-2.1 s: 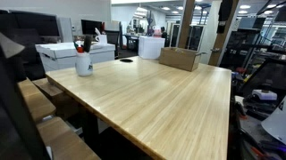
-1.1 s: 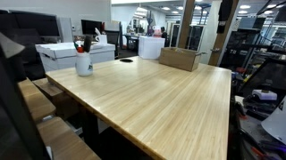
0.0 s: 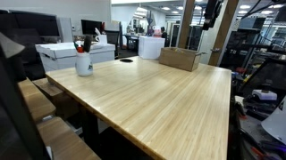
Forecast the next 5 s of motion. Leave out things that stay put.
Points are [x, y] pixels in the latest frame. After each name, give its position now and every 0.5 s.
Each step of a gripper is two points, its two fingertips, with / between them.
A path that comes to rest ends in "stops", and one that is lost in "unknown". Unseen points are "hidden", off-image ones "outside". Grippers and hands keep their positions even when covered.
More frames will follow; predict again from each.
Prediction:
gripper: [211, 28]/[206, 31] [204, 30]/[195, 34] [201, 33]/[191, 38] [198, 37]/[188, 43] [194, 43]/[185, 49] [192, 46]/[184, 51] [191, 50]/[183, 55] [189, 53]/[183, 57] [187, 54]/[185, 56] [184, 52]/[183, 53] [182, 51]/[182, 51]

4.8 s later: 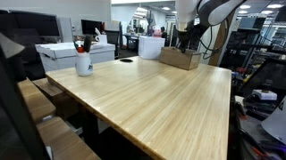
gripper: [183, 51]/[183, 52] [183, 50]/[182, 51] [187, 49]/[184, 53] [190, 49]/[183, 56] [191, 50]/[184, 58] [191, 51]/[184, 59] [189, 56]/[182, 64] [187, 60]/[182, 65] [185, 60]/[183, 62] [184, 59]/[183, 60] [188, 61]/[187, 63]

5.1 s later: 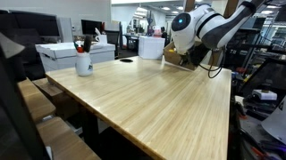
cardboard box: [184, 53] [184, 52] [185, 49] [187, 46] [188, 45] [189, 53] [193, 61] stops
gripper: [188, 61]/[187, 63] [189, 62]/[188, 64] [189, 63]/[188, 64] [189, 62]/[188, 63] [189, 62]/[188, 64] [192, 57]/[187, 67] [195, 57]/[189, 70] [196, 55]/[189, 69] [195, 50]/[187, 63] [197, 49]/[188, 59] [198, 50]/[188, 58]

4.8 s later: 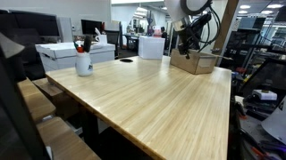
cardboard box: [194, 61] [194, 61] [194, 61] [193, 62] [192, 62] [192, 61] [192, 58] [193, 54] [196, 51] [198, 49] [199, 47]
white block: hidden hidden hidden hidden hidden hidden [180, 53] [180, 54] [182, 57] [183, 61] [181, 61]
yellow arch block: hidden hidden hidden hidden hidden hidden hidden [175, 57] [176, 59] [176, 62] [175, 63]
gripper: [198, 49]/[188, 58] [197, 52]/[190, 57] [195, 55]/[192, 56] [193, 56]/[193, 56] [194, 56]/[193, 57] [195, 58]/[195, 59] [196, 60]/[196, 61] [199, 64]/[199, 65] [202, 69]/[202, 70] [203, 72]/[202, 72] [198, 72]/[197, 73]

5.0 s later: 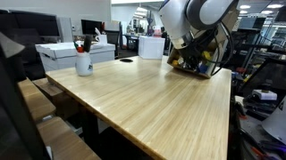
cardboard box: [199, 47] [196, 48] [193, 50] [190, 51] [190, 51] [188, 50] stops
white block: [181, 61] [177, 65] [173, 69] [169, 72] [168, 73] [167, 73] [166, 73] stops
yellow arch block: [175, 63] [174, 64] [173, 65] [170, 67] [167, 70] stops
long green block: [207, 62] [202, 65] [197, 68] [193, 73] [191, 78] stops
gripper: [198, 72]/[197, 73] [193, 76]/[192, 76] [189, 77]/[189, 77] [189, 76]/[188, 77] [189, 76]/[188, 77] [186, 74]/[185, 75] [184, 71]/[181, 73] [186, 67]/[178, 73] [186, 61]/[174, 70] [190, 54]/[178, 63] [199, 41]/[191, 47]

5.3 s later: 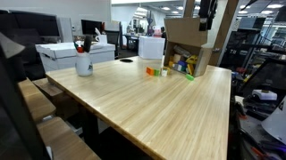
cardboard box: [187, 49] [185, 58] stops
gripper: [207, 30]/[202, 32] [212, 21]/[207, 18] [200, 26]/[188, 23] [196, 37]/[181, 36] [195, 40]/[181, 41] [196, 46]/[182, 49] [195, 47]/[186, 50] [192, 51]/[190, 52] [193, 58]/[192, 59] [193, 60]/[192, 61] [193, 46]/[185, 50]

